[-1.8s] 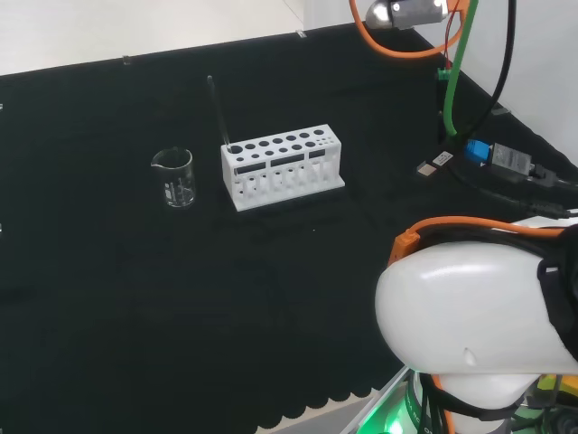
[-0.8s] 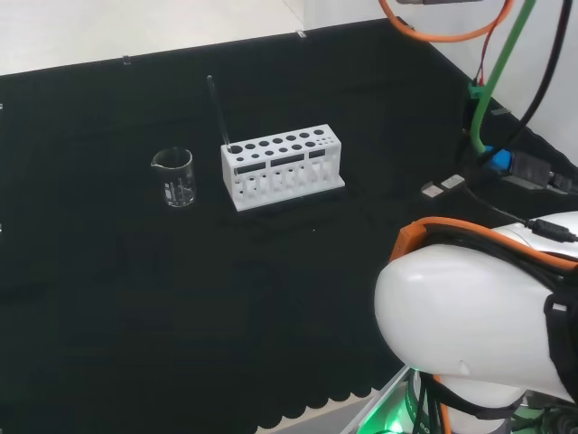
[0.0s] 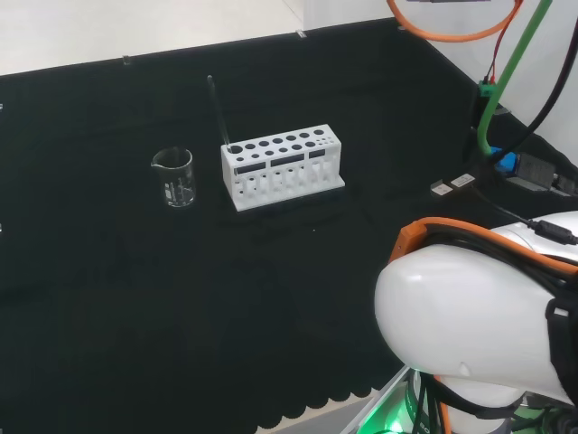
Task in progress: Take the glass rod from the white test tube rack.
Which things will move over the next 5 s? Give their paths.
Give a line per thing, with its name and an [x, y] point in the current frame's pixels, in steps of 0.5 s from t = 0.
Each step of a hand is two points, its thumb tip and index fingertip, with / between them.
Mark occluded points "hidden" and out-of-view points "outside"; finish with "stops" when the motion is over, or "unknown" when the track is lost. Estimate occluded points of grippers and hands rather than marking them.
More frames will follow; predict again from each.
robot hand: outside outside outside outside outside outside outside outside outside [198, 18]/[211, 1] [197, 31]/[207, 7]

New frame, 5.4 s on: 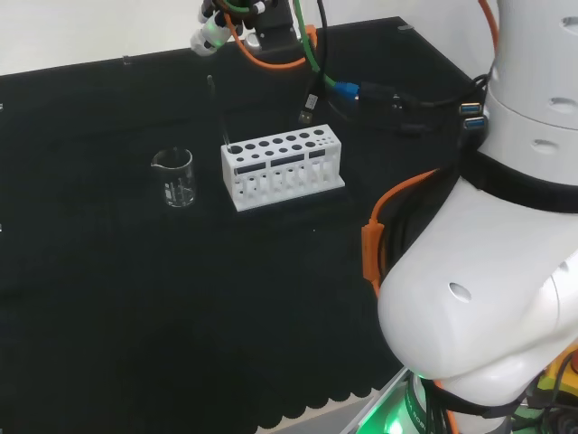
robot hand: [198, 45]/[206, 20] [198, 61]/[206, 38] [198, 77]/[206, 55] [201, 88]/[207, 68] [208, 90]/[211, 74] [215, 92]/[214, 79] [219, 94]/[216, 83] [218, 95]/[215, 85] [217, 96]/[214, 88] [216, 94]/[215, 86] [218, 84]/[218, 76]

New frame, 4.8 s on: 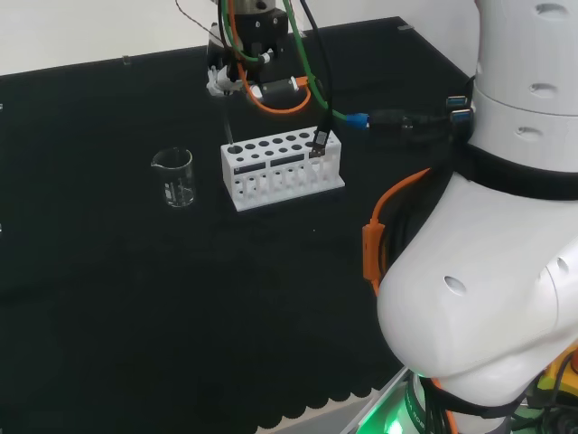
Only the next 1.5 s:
clear glass rod: [228, 128] [227, 112] [228, 93] [228, 82]
robot hand: [217, 89]/[217, 81] [220, 76]/[219, 68] [223, 58]/[222, 50] [225, 48]/[223, 40]

